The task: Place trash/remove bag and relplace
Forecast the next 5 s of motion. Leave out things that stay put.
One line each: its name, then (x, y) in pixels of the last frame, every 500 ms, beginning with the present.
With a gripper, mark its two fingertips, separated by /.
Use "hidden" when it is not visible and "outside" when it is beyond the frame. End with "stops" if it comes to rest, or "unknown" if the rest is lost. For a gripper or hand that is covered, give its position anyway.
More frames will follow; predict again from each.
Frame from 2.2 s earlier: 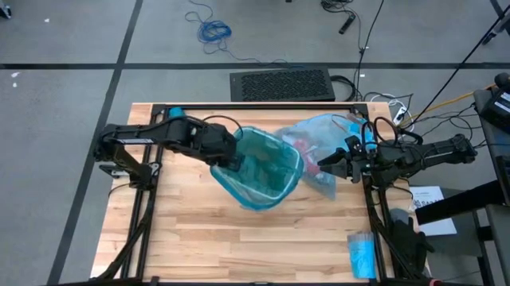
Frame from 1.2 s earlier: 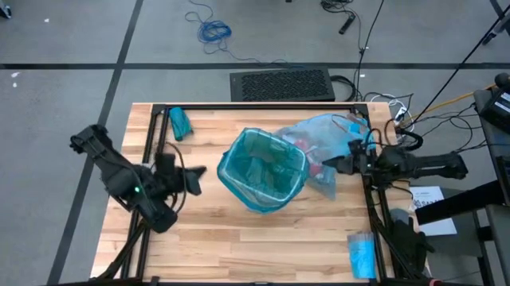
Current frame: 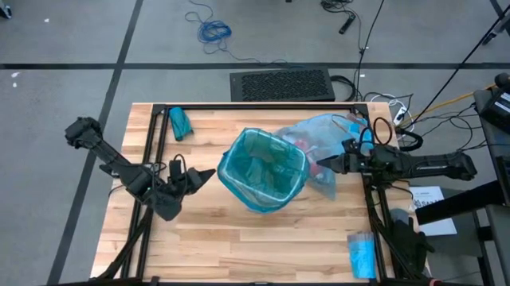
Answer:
robot's left gripper: (213, 172)/(216, 170) (218, 174)/(220, 173) (216, 175)/(218, 173) (213, 181)/(216, 179) (216, 179)/(218, 177) (219, 173)/(221, 171) (220, 172)/(222, 170) (221, 168)/(221, 168) stops
robot's right gripper: (318, 162)/(316, 163) (318, 161)/(316, 161) (318, 161)/(316, 162) (318, 161)/(316, 162) (318, 161)/(316, 161) (318, 160)/(316, 160) (318, 160)/(315, 160) (316, 161)/(314, 162) (313, 161)/(311, 162) (305, 164)/(303, 165) (302, 166)/(302, 166)

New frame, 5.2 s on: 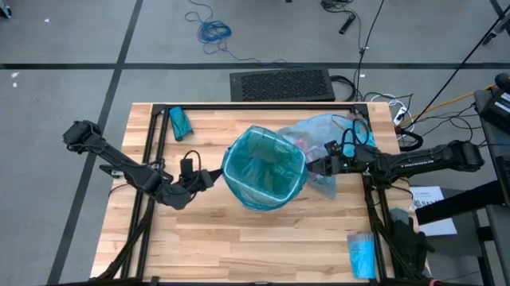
robot's left gripper: (224, 170)/(224, 170) (227, 174)/(227, 174) (232, 179)/(232, 179) (232, 178)/(232, 178) (232, 179)/(232, 179) (231, 181)/(233, 181) (223, 193)/(227, 193) (222, 187)/(226, 187) (203, 182)/(203, 182) (207, 163)/(209, 164) (214, 158)/(216, 159)
robot's right gripper: (301, 166)/(301, 166) (301, 170)/(301, 170) (301, 172)/(301, 172) (301, 172)/(301, 172) (303, 173)/(305, 173) (308, 165)/(305, 165) (307, 170)/(306, 170) (312, 165)/(309, 165) (316, 163)/(311, 163) (310, 149)/(311, 145) (271, 158)/(271, 158)

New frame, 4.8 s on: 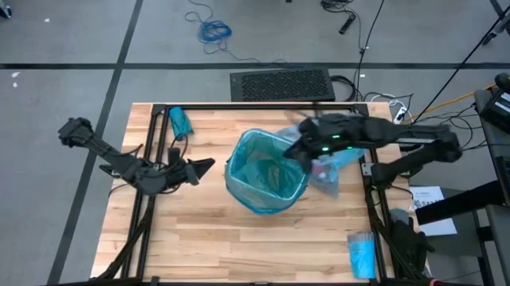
teal plastic bin liner: (267, 171) (266, 172) (266, 173) (264, 173) (261, 173) (261, 176) (262, 176) (262, 176) (266, 175) (273, 175) (279, 174)
small rectangular trash bin: (268, 170) (267, 171) (267, 172) (265, 172) (263, 171) (261, 174) (262, 174) (262, 174) (266, 173) (273, 172) (279, 172)
robot's left gripper: (213, 159)/(215, 161) (216, 154)/(219, 156) (222, 149)/(225, 152) (226, 151)/(229, 154) (234, 166)/(234, 169) (229, 179)/(230, 182) (226, 173)/(226, 176) (226, 169)/(227, 172) (228, 167)/(230, 171) (243, 172)/(245, 176) (245, 174)/(246, 178)
robot's right gripper: (284, 154)/(284, 154) (273, 157)/(273, 157) (306, 158)/(306, 158) (302, 185)/(302, 185) (294, 171)/(294, 171) (296, 160)/(296, 160) (291, 149)/(291, 149) (263, 164)/(263, 164) (252, 173)/(252, 173) (262, 175)/(262, 175) (266, 181)/(266, 181)

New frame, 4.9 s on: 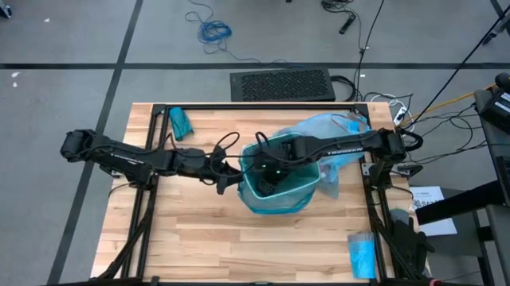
teal plastic bin liner: (279, 174) (278, 174) (275, 171) (276, 171) (276, 172) (276, 172) (276, 172) (276, 172) (276, 172) (271, 174) (263, 173)
small rectangular trash bin: (279, 172) (278, 172) (277, 170) (277, 170) (277, 170) (277, 170) (277, 170) (277, 170) (277, 170) (272, 171) (265, 171)
robot's left gripper: (245, 174)/(246, 178) (244, 174)/(246, 178) (234, 168)/(233, 172) (221, 175)/(222, 179) (221, 174)/(222, 178) (221, 174)/(222, 178) (222, 171)/(223, 175) (223, 166)/(224, 169) (223, 165)/(224, 168) (233, 169)/(234, 172) (234, 165)/(236, 169)
robot's right gripper: (266, 180)/(266, 180) (265, 183)/(265, 183) (265, 183)/(265, 183) (263, 185)/(263, 185) (263, 182)/(263, 182) (264, 174)/(264, 174) (265, 165)/(265, 165) (303, 135)/(303, 135) (317, 146)/(317, 146) (303, 168)/(303, 168) (293, 175)/(293, 175)

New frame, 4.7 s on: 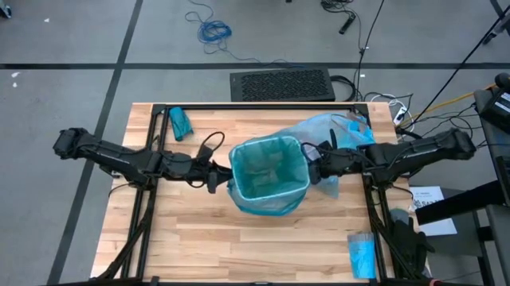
teal plastic bin liner: (269, 175) (260, 172) stops
small rectangular trash bin: (269, 172) (261, 170) stops
robot's left gripper: (235, 170)/(237, 174) (231, 162)/(233, 165) (229, 167)/(231, 170) (227, 170)/(229, 173) (224, 168)/(226, 171) (222, 165)/(225, 168) (222, 165)/(225, 168) (222, 165)/(225, 168) (222, 165)/(225, 168) (222, 165)/(225, 168) (216, 164)/(218, 167)
robot's right gripper: (299, 170)/(299, 170) (290, 176)/(290, 176) (290, 175)/(290, 175) (292, 175)/(292, 175) (304, 175)/(306, 173) (307, 176)/(307, 176) (298, 181)/(298, 181) (301, 170)/(301, 170) (297, 150)/(297, 150) (289, 150)/(289, 150) (298, 160)/(298, 160)

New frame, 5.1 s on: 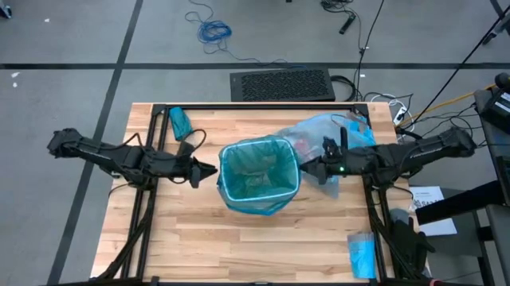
robot's left gripper: (215, 167)/(218, 170) (215, 154)/(219, 157) (214, 161)/(217, 164) (218, 180)/(221, 183) (211, 170)/(214, 172) (215, 168)/(219, 170) (218, 159)/(221, 162) (217, 159)/(221, 161) (207, 163)/(211, 165) (203, 160)/(206, 163) (197, 161)/(197, 166)
robot's right gripper: (298, 166)/(298, 166) (292, 183)/(292, 183) (298, 162)/(298, 162) (287, 152)/(287, 152) (303, 149)/(303, 149) (290, 173)/(290, 173) (282, 170)/(282, 170) (286, 167)/(286, 167) (301, 166)/(301, 166) (307, 160)/(307, 160) (321, 156)/(321, 156)

